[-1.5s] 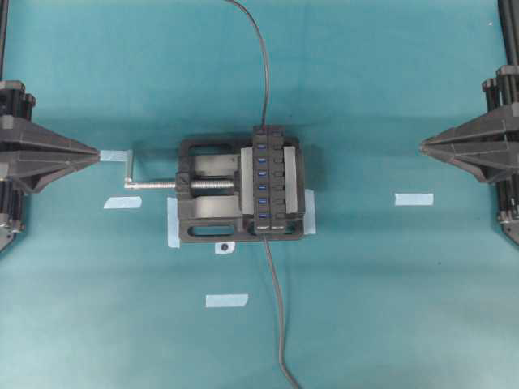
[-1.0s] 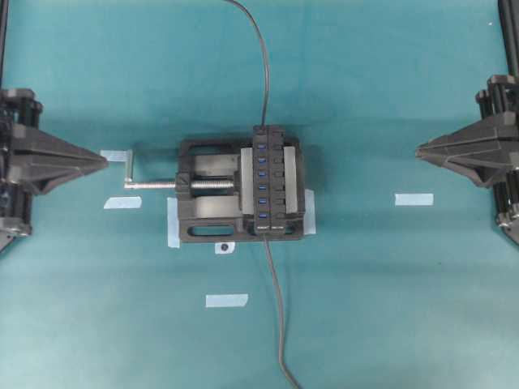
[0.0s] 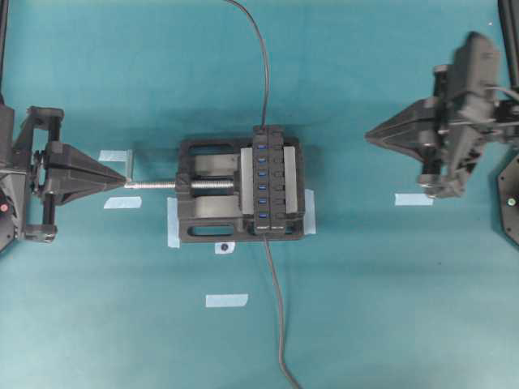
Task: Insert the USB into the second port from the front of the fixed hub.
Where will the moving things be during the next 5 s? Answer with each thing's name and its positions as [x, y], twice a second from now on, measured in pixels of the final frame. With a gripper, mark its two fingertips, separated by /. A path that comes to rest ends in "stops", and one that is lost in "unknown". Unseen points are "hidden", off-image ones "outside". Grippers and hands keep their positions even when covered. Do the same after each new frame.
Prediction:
robot's left gripper: [116, 170]/[116, 172] [120, 172]/[120, 174] [123, 173]/[123, 175] [124, 172]/[124, 174] [126, 173]/[126, 176] [126, 173]/[126, 175] [124, 176]/[124, 178] stops
robot's right gripper: [371, 137]/[371, 136] [348, 131]/[349, 130] [324, 127]/[325, 126] [298, 121]/[298, 120] [280, 121]/[280, 120] [277, 122]/[277, 121] [267, 122]/[269, 113] [263, 144]/[272, 100] [258, 146]/[266, 103] [259, 142]/[265, 109] [258, 135]/[262, 115]

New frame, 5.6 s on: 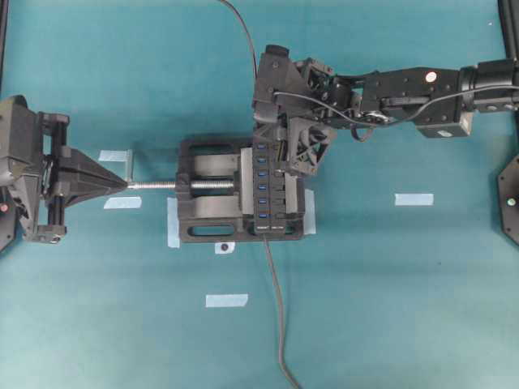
black USB plug with cable: [263, 129] [262, 129] [261, 129] [259, 129] [261, 135] [260, 140] [261, 159] [262, 172] [262, 181] [262, 191] [262, 193]
robot's right gripper: [259, 129]/[260, 126] [259, 129]/[260, 126] [259, 129]/[260, 126] [259, 125]/[259, 122] [264, 133]/[264, 130] [263, 138]/[264, 135] [261, 160]/[262, 157] [265, 174]/[265, 171] [263, 190]/[263, 187] [263, 193]/[263, 190] [263, 195]/[263, 192]

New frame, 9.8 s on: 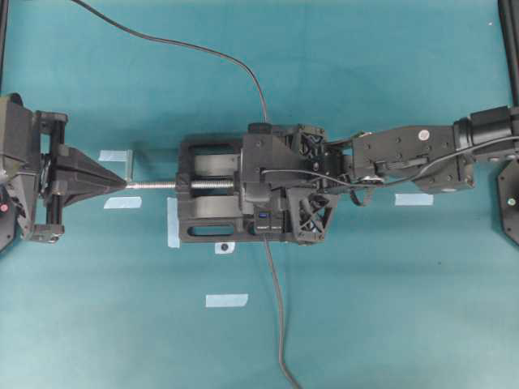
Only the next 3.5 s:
robot's right gripper: [269, 197]/[269, 194] [269, 202]/[269, 191] [268, 216]/[269, 176] [268, 213]/[270, 172] [277, 211]/[278, 169] [291, 206]/[294, 163] [302, 204]/[303, 160] [304, 204]/[306, 160]

